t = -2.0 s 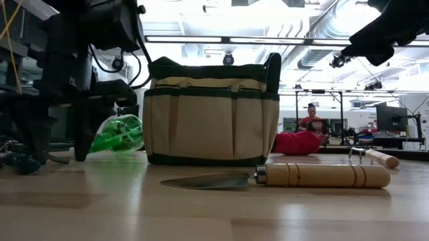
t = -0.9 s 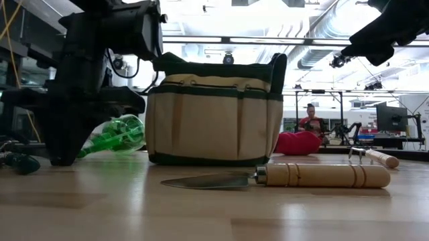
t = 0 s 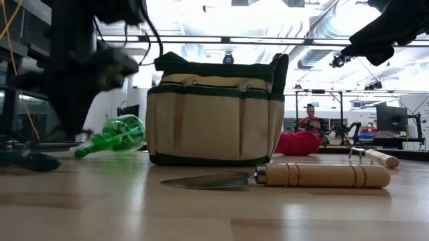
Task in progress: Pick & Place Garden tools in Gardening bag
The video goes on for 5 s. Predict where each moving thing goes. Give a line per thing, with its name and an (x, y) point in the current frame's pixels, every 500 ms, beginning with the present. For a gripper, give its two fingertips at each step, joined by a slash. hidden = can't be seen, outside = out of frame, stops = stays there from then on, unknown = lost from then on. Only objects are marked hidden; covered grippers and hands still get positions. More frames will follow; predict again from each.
dark green pruning shears: (20, 159) (34, 138) (63, 113) (114, 82) (91, 48) (136, 33) (156, 22) (153, 27) (147, 32) (156, 35) (164, 32)
robot's left gripper: (76, 131)/(77, 131) (100, 72)/(100, 72) (105, 23)/(105, 23) outside outside outside outside outside outside outside outside

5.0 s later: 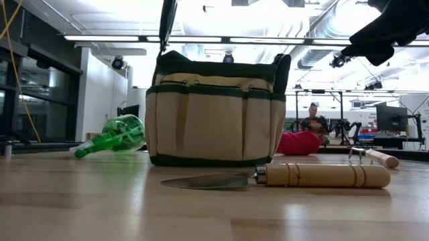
dark green pruning shears: (165, 32) (163, 36) (162, 40) (162, 44) (160, 54) (156, 61) (153, 68) (152, 76) (153, 77) (153, 81) (153, 93)
robot's left gripper: outside outside outside outside outside outside outside outside outside outside (169, 18)/(169, 18)

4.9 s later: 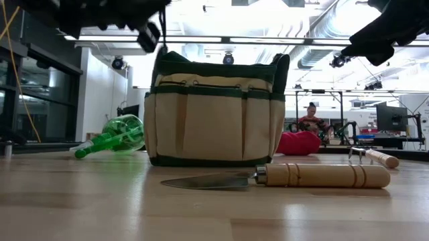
dark green pruning shears: (153, 92) (152, 96) (150, 99) stops
robot's left gripper: (168, 2)/(168, 2) (156, 21)/(156, 21) (151, 13)/(150, 11) (159, 21)/outside (153, 14)/outside (129, 2)/outside (127, 2)/outside (130, 5)/outside (131, 7)/outside (130, 7)/outside (127, 2)/outside
robot's right gripper: (349, 43)/(342, 53) (349, 43)/(342, 53) (349, 43)/(342, 53) (349, 43)/(342, 53) (349, 43)/(342, 53) (349, 43)/(342, 53) (349, 46)/(340, 51) (342, 32)/(338, 47) (330, 17)/(331, 36) (328, 48)/(341, 60) (338, 95)/(356, 99)

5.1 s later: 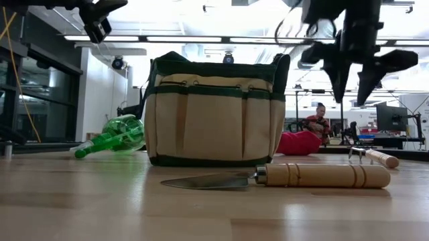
hand rake with wooden handle: (375, 157) (375, 157) (375, 157) (375, 157) (376, 157) (368, 141) (347, 101) (334, 76) hidden hidden hidden
robot's left gripper: (126, 1)/outside (118, 0)/outside (112, 13)/outside (111, 14)/outside (111, 14)/outside (111, 14)/outside outside outside outside outside outside
robot's right gripper: (340, 103)/(358, 105) (363, 135)/(383, 132) (369, 151)/(393, 150) (378, 156)/(406, 155) (375, 167)/(402, 168) (384, 167)/(392, 167) (360, 129)/(367, 130) (304, 45)/(307, 49) outside outside outside

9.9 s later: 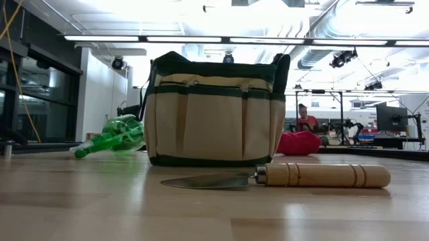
hand rake with wooden handle: hidden hidden hidden hidden hidden hidden (263, 3) (245, 16) (227, 29) (209, 43) (211, 46)
robot's right gripper: outside outside outside outside outside outside outside outside outside (190, 2)/(191, 8) (193, 15)/(194, 20)

